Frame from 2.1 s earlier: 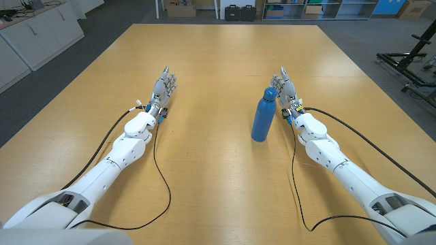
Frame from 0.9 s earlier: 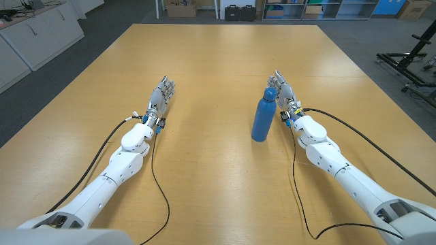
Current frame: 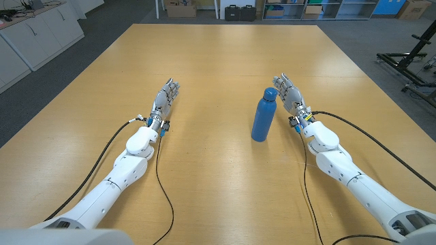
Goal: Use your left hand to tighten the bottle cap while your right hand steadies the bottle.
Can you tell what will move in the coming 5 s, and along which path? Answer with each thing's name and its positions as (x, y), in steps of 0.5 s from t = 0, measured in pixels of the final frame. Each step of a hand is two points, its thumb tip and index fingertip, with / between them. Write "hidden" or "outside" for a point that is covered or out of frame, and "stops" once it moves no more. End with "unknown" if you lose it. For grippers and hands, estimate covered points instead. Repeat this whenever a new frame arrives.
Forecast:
right robot hand: (283, 73)/(275, 78) (283, 80)/(278, 82) (283, 84)/(279, 87) (286, 88)/(282, 91) (284, 95)/(283, 95) (280, 104)/(282, 98) (275, 113)/(282, 100) (270, 118)/(280, 102) (263, 122)/(276, 104) (259, 124)/(273, 107) (255, 125)/(269, 111)

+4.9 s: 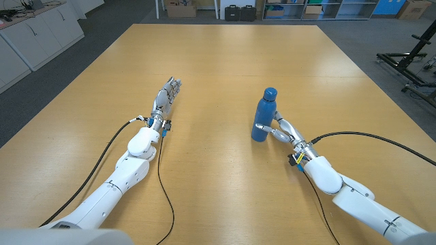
blue water bottle: (264, 116) (263, 116) (258, 116) (255, 115) (253, 115) (256, 113) (258, 109) (250, 105) (243, 102) (238, 102) (233, 103)
left robot hand: (172, 77)/(179, 80) (172, 78)/(178, 80) (172, 79)/(178, 81) (172, 79)/(178, 81) (171, 79)/(178, 82) (171, 78)/(178, 81) (172, 78)/(179, 80) (175, 78)/(182, 81) (177, 79)/(185, 82) (180, 79)/(188, 82) (183, 80)/(190, 83)
right robot hand: (255, 125)/(270, 110) (251, 127)/(266, 114) (246, 128)/(260, 116) (244, 128)/(258, 117) (243, 127)/(256, 116) (245, 123)/(258, 114) (247, 119)/(259, 110) (240, 117)/(252, 106) (234, 116)/(245, 103) (230, 117)/(240, 103) (226, 118)/(235, 103)

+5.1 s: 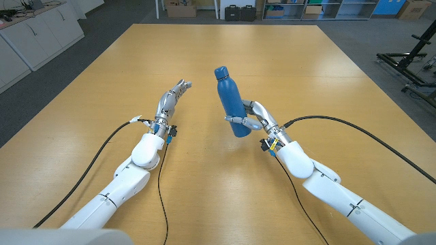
left robot hand: (183, 80)/(191, 83) (186, 82)/(193, 85) (190, 84)/(196, 87) (194, 83)/(200, 86) (199, 79)/(205, 80) (203, 76)/(209, 77) (206, 77)/(211, 76) (207, 76)/(211, 78) (206, 77)/(211, 78) (208, 75)/(213, 78) (213, 74)/(217, 77)
right robot hand: (225, 118)/(234, 103) (226, 116)/(234, 102) (226, 115)/(234, 102) (226, 114)/(233, 102) (223, 115)/(230, 102) (221, 116)/(228, 102) (221, 116)/(228, 101) (226, 114)/(234, 100) (232, 110)/(241, 100) (231, 112)/(239, 101) (229, 114)/(236, 103)

